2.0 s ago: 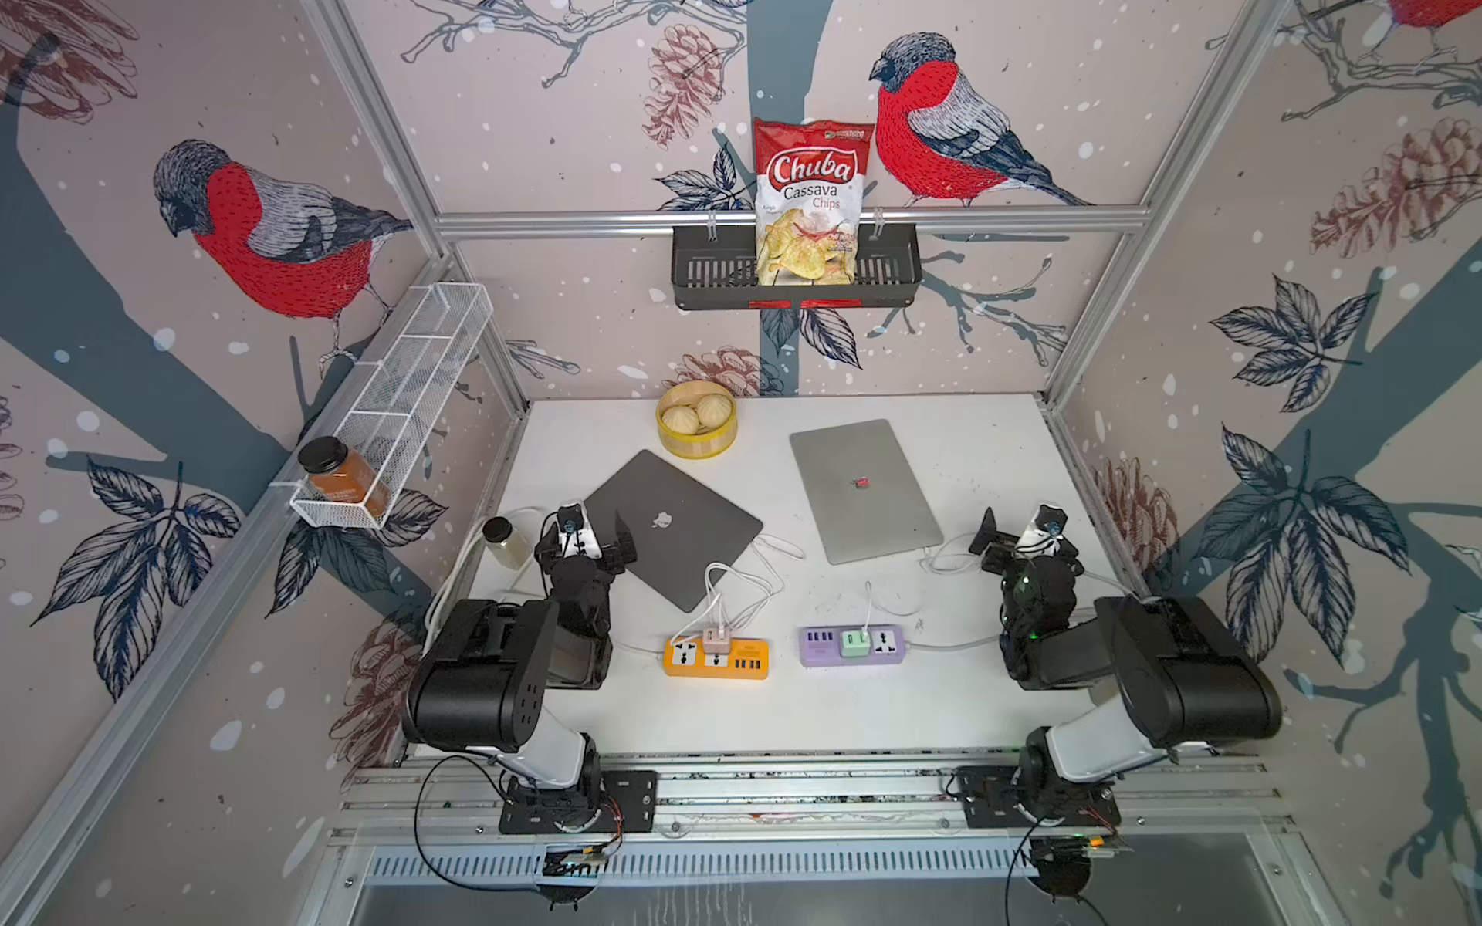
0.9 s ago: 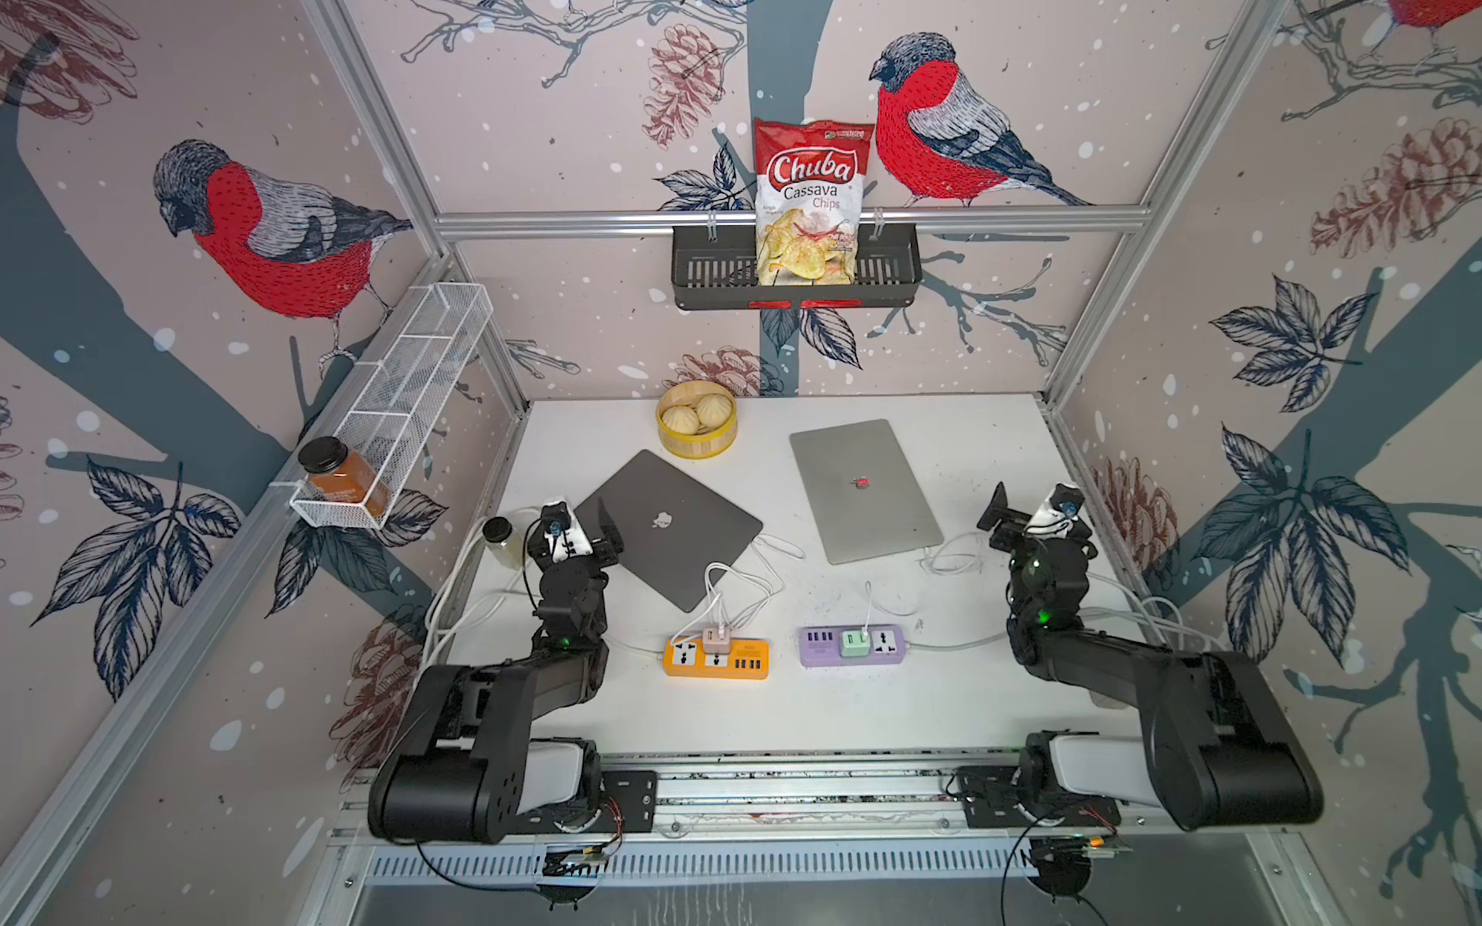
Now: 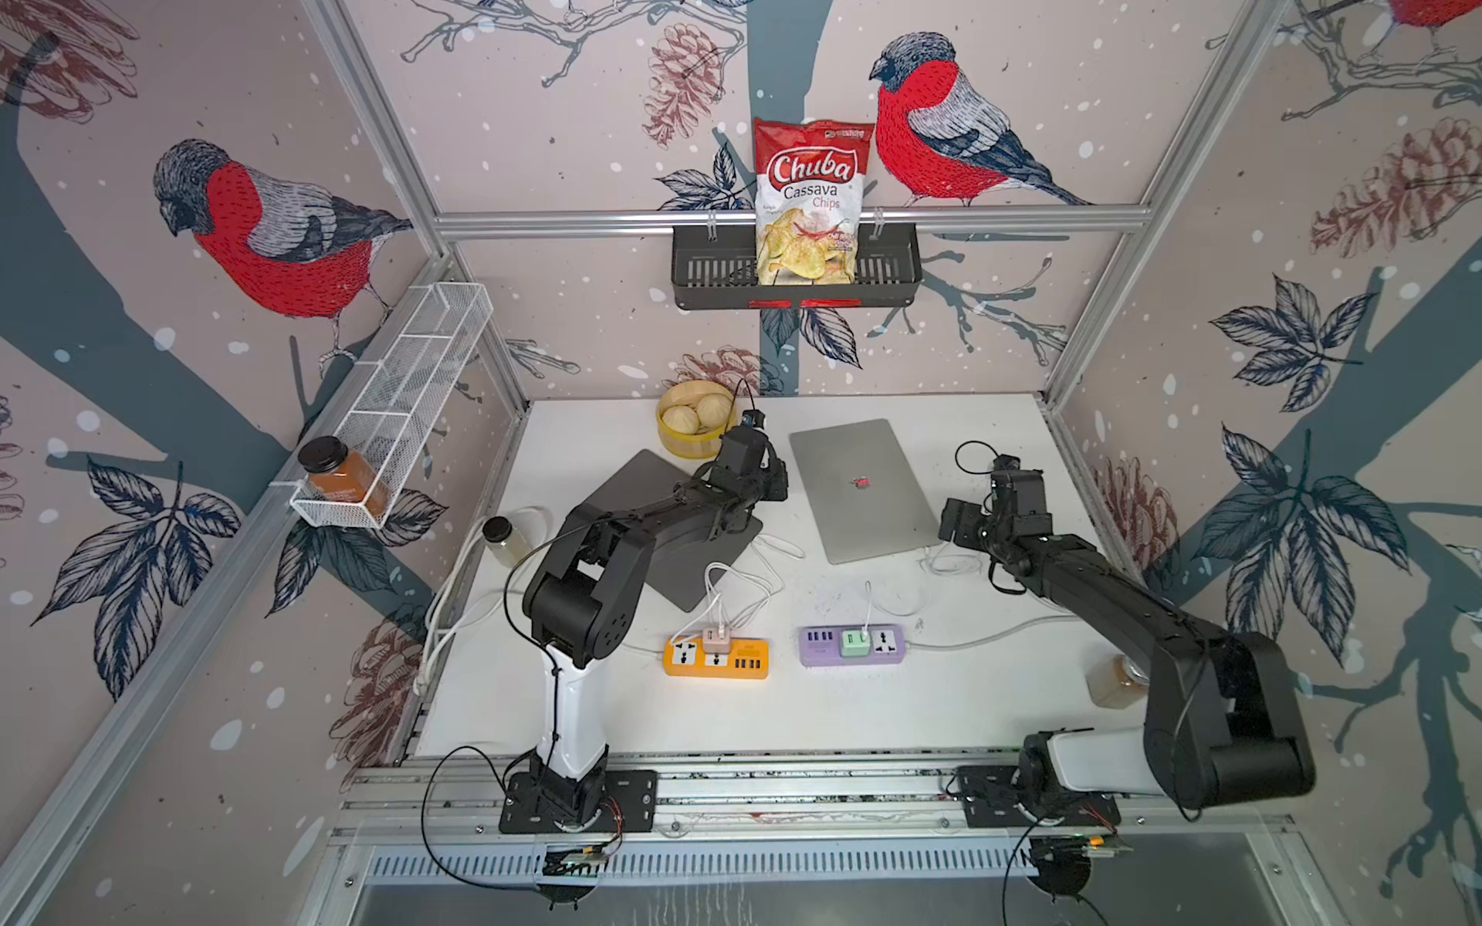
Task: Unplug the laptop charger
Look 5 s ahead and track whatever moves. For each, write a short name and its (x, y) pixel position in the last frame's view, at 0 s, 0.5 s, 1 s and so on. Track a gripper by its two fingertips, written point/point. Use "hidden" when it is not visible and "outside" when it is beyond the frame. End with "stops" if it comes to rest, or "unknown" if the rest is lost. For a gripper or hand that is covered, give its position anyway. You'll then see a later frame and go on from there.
robot's left gripper: (775, 467)/(786, 467) (811, 480)/(821, 480) (805, 498)/(815, 497) stops
robot's right gripper: (944, 514)/(995, 526) (940, 517)/(980, 525) (933, 528)/(967, 533) (923, 535)/(946, 537) (920, 543)/(935, 544) (920, 551)/(935, 552) (921, 553)/(931, 554) (924, 553)/(927, 553) (927, 558)/(931, 559) (979, 565)/(982, 566) (977, 573)/(983, 574)

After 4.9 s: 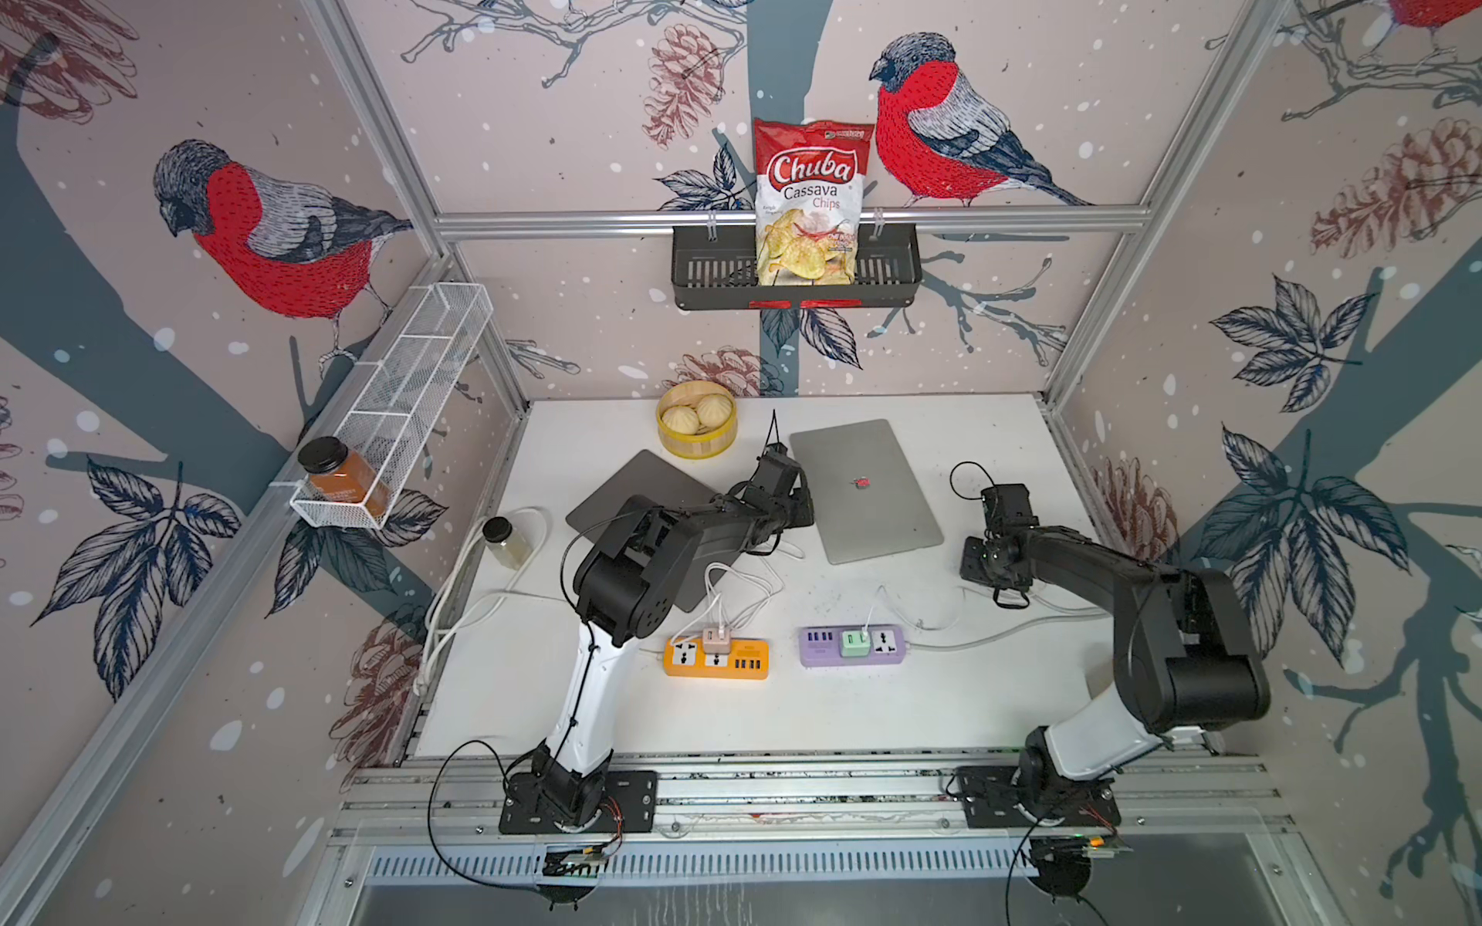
robot's left gripper: (800, 506)/(812, 505) (804, 505)/(820, 505) (833, 521)/(850, 525) (815, 599)/(829, 603) (823, 623)/(837, 627) (831, 637)/(846, 641) stops
robot's right gripper: (978, 572)/(982, 573) (970, 553)/(989, 558) (935, 543)/(958, 547) (896, 592)/(917, 592) (877, 630)/(897, 628) (875, 642)/(896, 639) (871, 636)/(892, 633) (863, 632)/(884, 628) (855, 633)/(874, 630) stops

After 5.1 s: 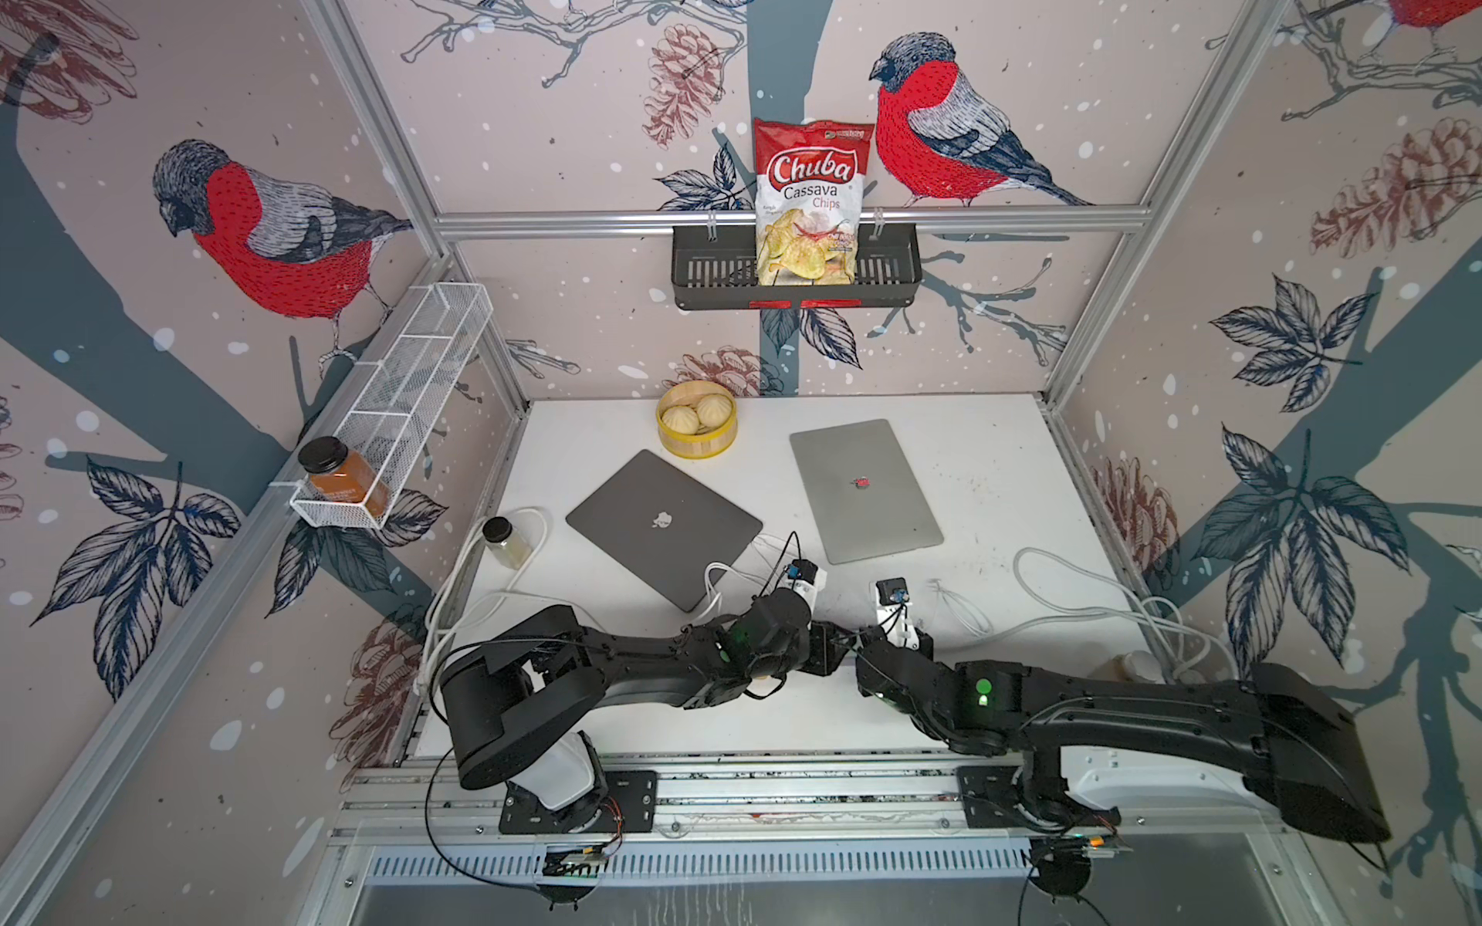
thin white charging cable: (929, 607) (938, 607) (984, 583) (993, 569) stops
robot's left gripper: (838, 637)/(854, 640) (838, 637)/(853, 640) (840, 635)/(855, 638) (833, 626)/(850, 631) (820, 619)/(840, 625) (794, 634)/(814, 639) stops
robot's right gripper: (860, 631)/(864, 631) (884, 617)/(888, 617) (978, 515)/(985, 516) (1026, 479)/(1032, 480) (928, 532)/(961, 536) (849, 612)/(889, 607) (841, 632)/(884, 628) (841, 638)/(873, 634) stops

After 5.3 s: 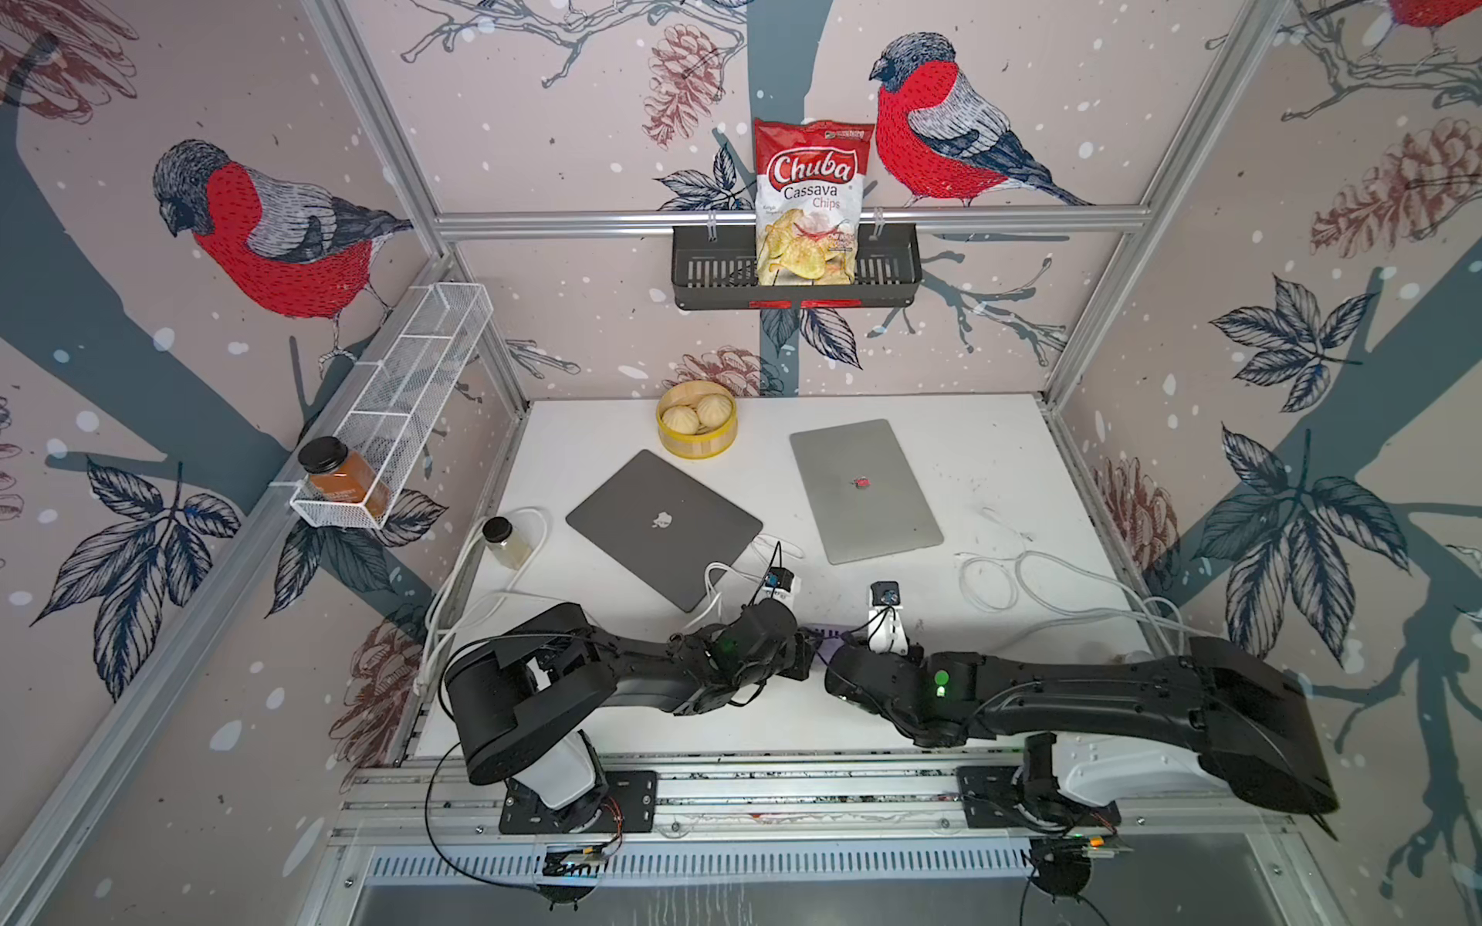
robot's left gripper: (804, 638)/(818, 641) (803, 636)/(817, 639) (803, 635)/(818, 638) (812, 628)/(829, 635) (814, 606)/(833, 615) (797, 597)/(818, 606) (777, 566)/(803, 574) (721, 525)/(747, 527) (667, 527)/(688, 521) (666, 549)/(680, 544) (662, 550)/(674, 544)
robot's right gripper: (848, 640)/(873, 639) (846, 640)/(871, 639) (856, 624)/(882, 625) (929, 591)/(954, 598) (931, 593)/(956, 599) (934, 580)/(957, 588) (933, 582)/(955, 588) (929, 580)/(959, 587) (831, 523)/(858, 514) (772, 528)/(790, 516) (753, 541)/(769, 529)

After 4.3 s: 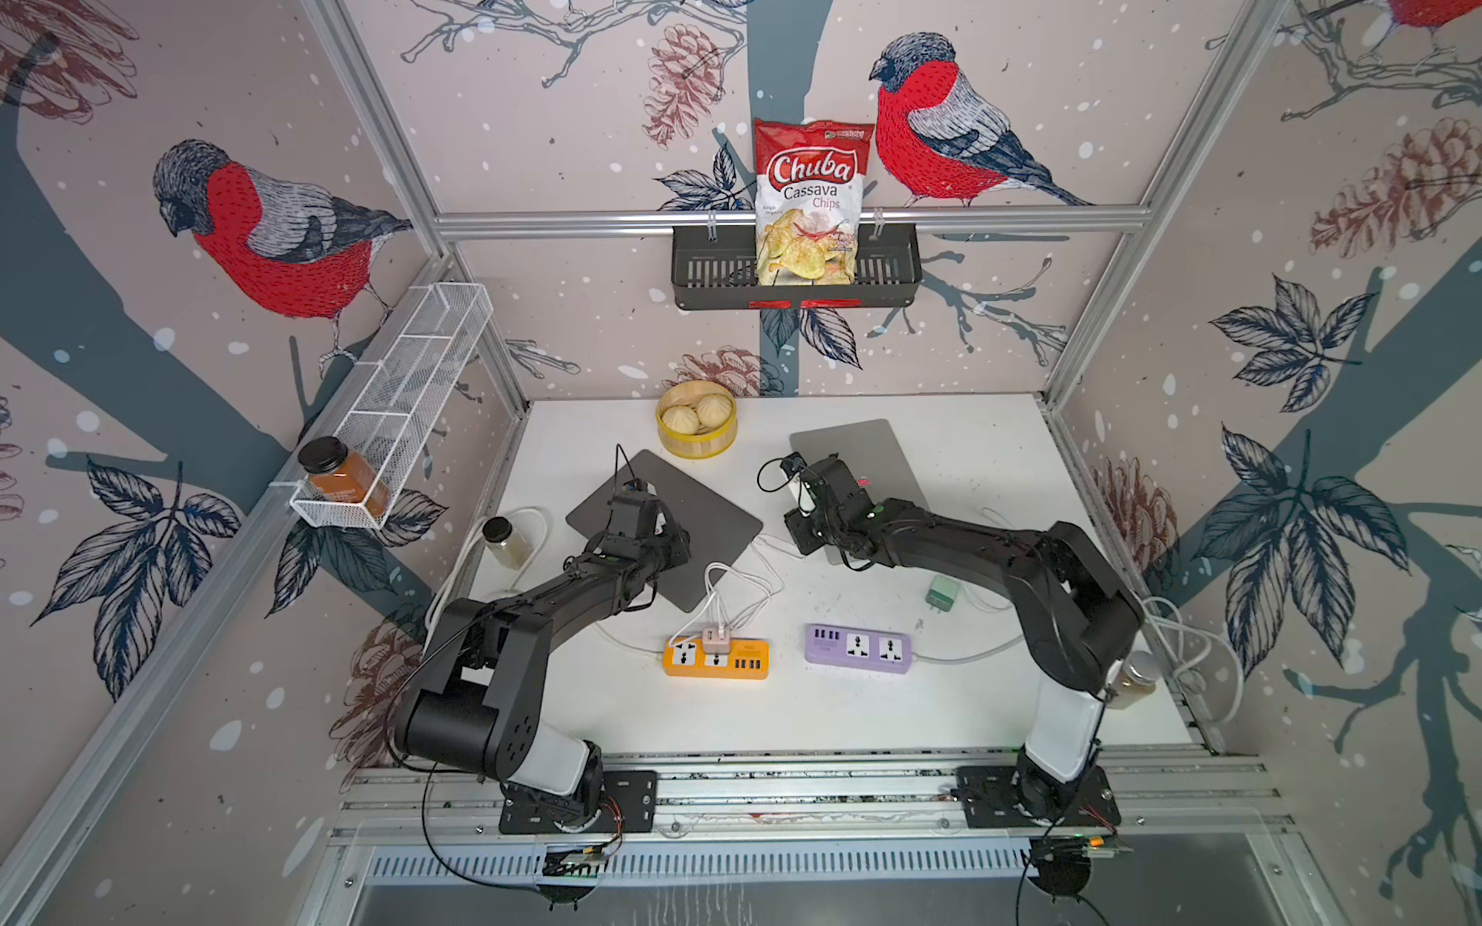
robot's left gripper: (670, 541)/(688, 535) (661, 549)/(674, 544) (660, 550)/(672, 545) (659, 551)/(672, 546) (659, 554)/(671, 548) (659, 555)/(672, 550) (659, 554)/(671, 549) (656, 557)/(669, 551) (652, 561)/(666, 556) (666, 588)/(682, 583) (666, 592)/(684, 587)
robot's right gripper: (786, 523)/(805, 512) (757, 538)/(773, 526) (751, 542)/(763, 532) (755, 544)/(761, 539) (756, 546)/(760, 543) (759, 547)/(763, 544) (764, 549)/(767, 546) (772, 569)/(776, 566) (754, 583)/(771, 571) (753, 591)/(779, 576) (725, 623)/(752, 606)

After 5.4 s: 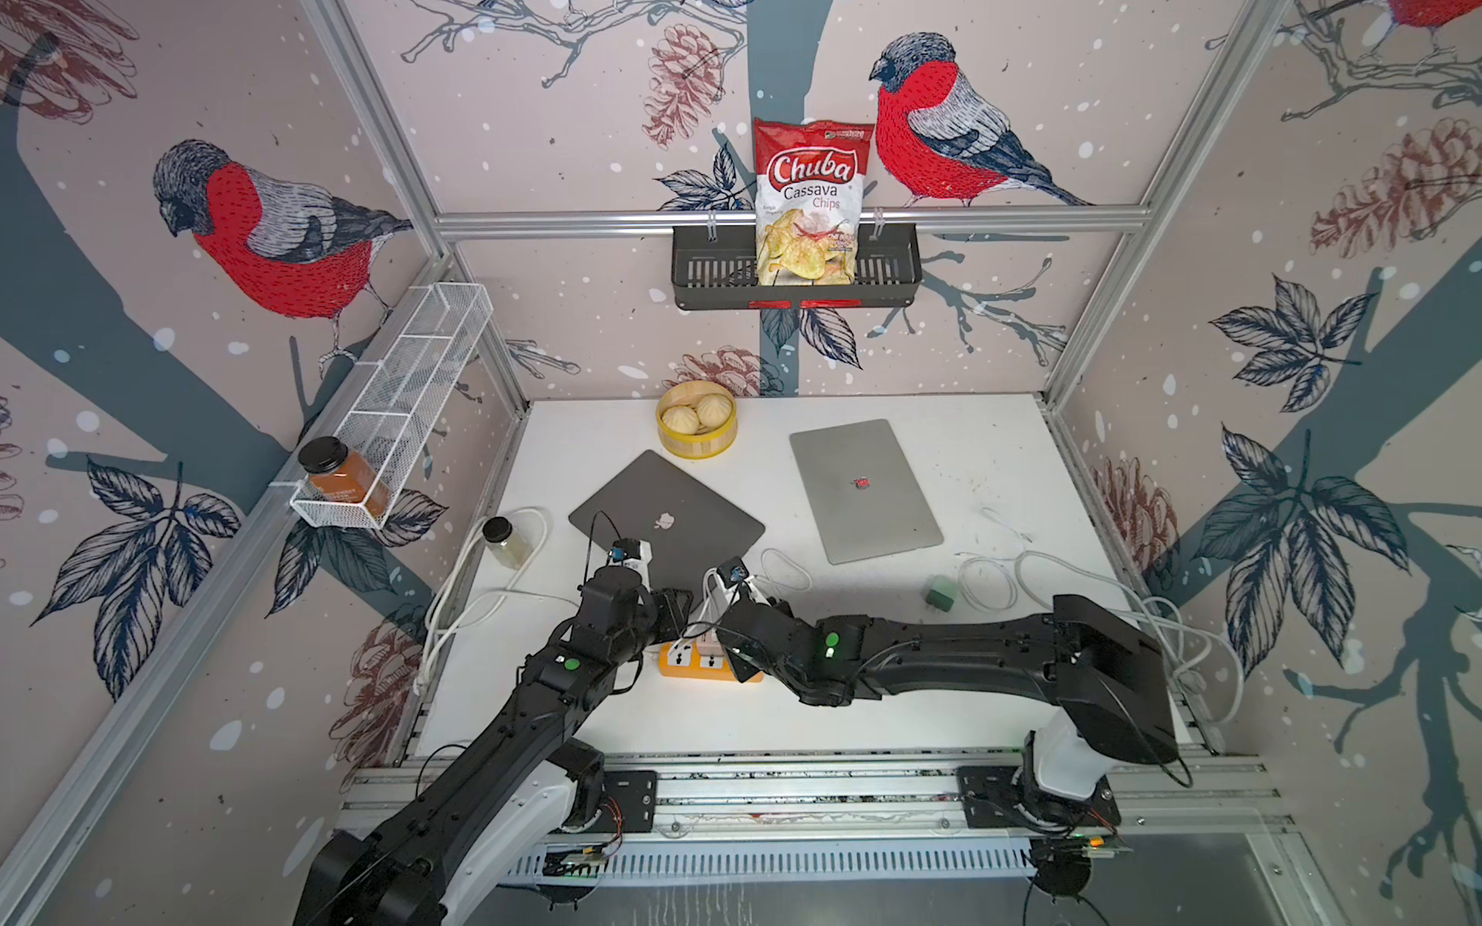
robot's left gripper: (673, 599)/(692, 594) (663, 568)/(686, 562) (646, 596)/(660, 589) (646, 648)/(679, 634) (649, 665)/(700, 648) (649, 670)/(704, 651) (639, 658)/(691, 638) (647, 660)/(690, 644) (658, 657)/(698, 643) stops
robot's right gripper: (718, 630)/(745, 613) (725, 649)/(751, 629) (728, 641)/(750, 618) (730, 629)/(750, 608) (728, 631)/(746, 609) (723, 628)/(739, 609) (729, 639)/(743, 618) (713, 644)/(726, 624) stops

